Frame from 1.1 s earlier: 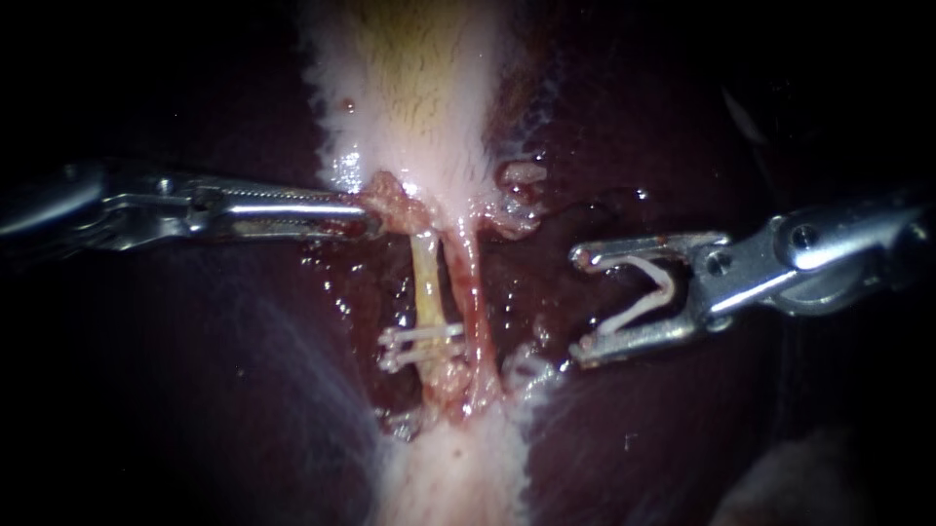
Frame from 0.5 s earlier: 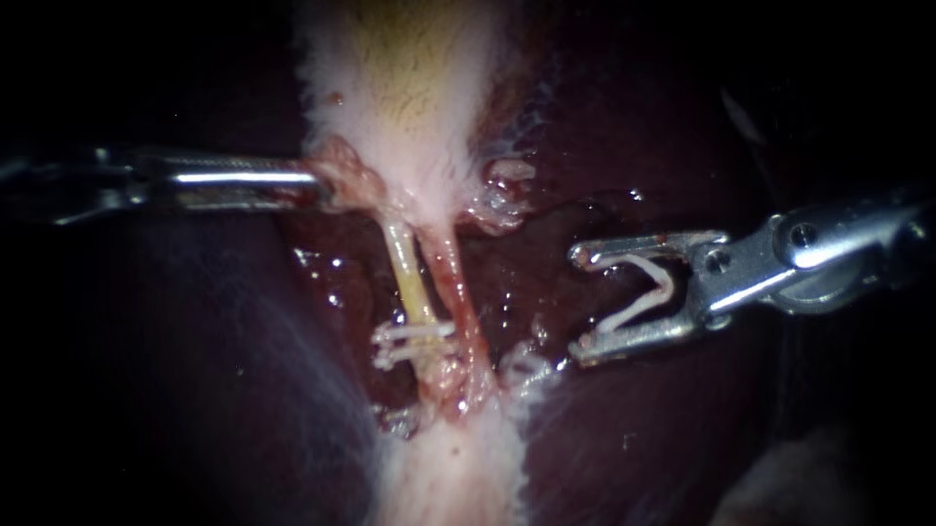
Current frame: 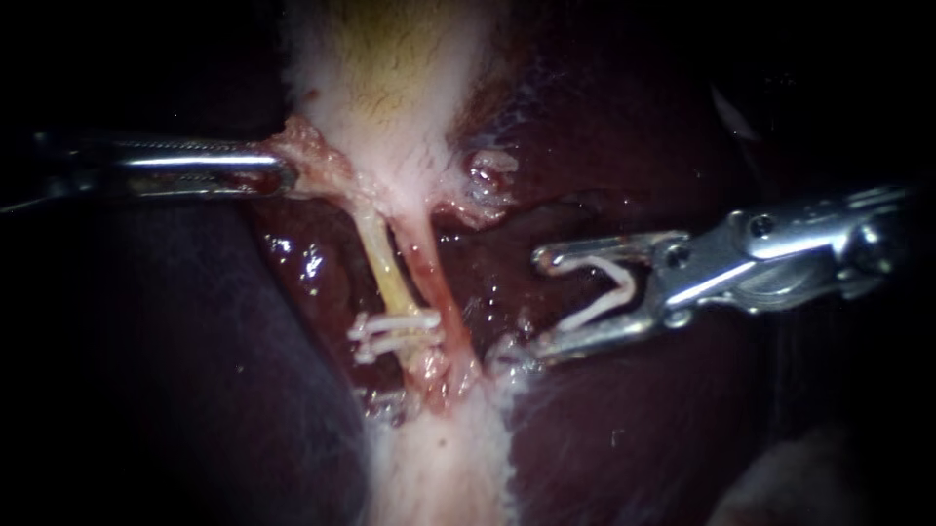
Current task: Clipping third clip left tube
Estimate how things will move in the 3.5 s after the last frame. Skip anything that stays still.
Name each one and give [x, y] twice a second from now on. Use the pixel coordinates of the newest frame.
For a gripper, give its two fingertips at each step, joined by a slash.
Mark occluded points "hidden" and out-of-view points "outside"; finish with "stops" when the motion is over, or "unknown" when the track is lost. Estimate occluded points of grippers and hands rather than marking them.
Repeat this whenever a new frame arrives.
white surgical clip: [594, 295] [504, 287] [453, 282] [419, 272] [389, 255] [373, 253] [372, 242] [391, 232]
yellow tube: [389, 281] [389, 281] [389, 281] [389, 279] [389, 277] [387, 271] [390, 264] [403, 264]
right gripper: [535, 259]/[526, 355] [456, 255]/[436, 338] [414, 251]/[383, 327] [386, 241]/[352, 314] [360, 223]/[329, 293] [326, 226]/[306, 295] [319, 219]/[300, 280] [333, 222]/[326, 254]

